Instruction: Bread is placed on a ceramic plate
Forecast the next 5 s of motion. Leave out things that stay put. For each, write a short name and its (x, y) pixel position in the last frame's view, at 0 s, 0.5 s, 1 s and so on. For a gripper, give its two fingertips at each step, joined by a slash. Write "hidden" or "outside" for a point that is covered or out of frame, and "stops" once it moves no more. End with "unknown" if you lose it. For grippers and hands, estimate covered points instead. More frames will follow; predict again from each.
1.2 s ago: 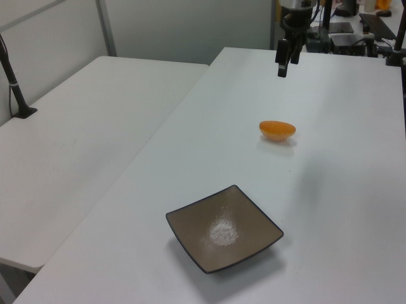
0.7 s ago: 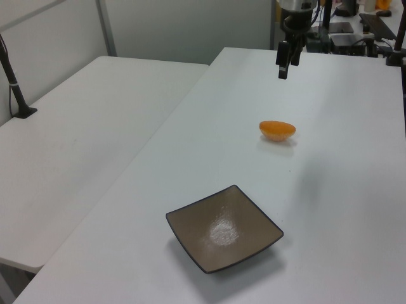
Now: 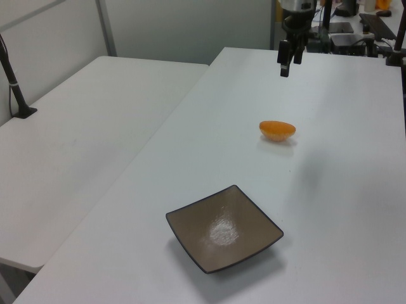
orange bread roll: (277, 130) (277, 130) (277, 130) (277, 130) (273, 128) (258, 118) (243, 139) (234, 185) (219, 222) (225, 227) (224, 224)
gripper: (297, 66)/(285, 78) (289, 82)/(278, 96) (282, 109)/(273, 124) (281, 126)/(274, 140) (278, 129)/(275, 135) (261, 117)/(257, 123) (244, 139)/(240, 146) (232, 185)/(230, 193) (227, 205)/(223, 225) (226, 200)/(221, 224) (246, 169)/(241, 194)

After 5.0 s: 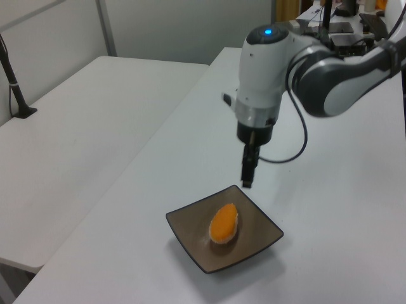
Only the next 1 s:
gripper: (250, 166)/(245, 191) (288, 125)/(282, 148) (299, 76)/(290, 90)

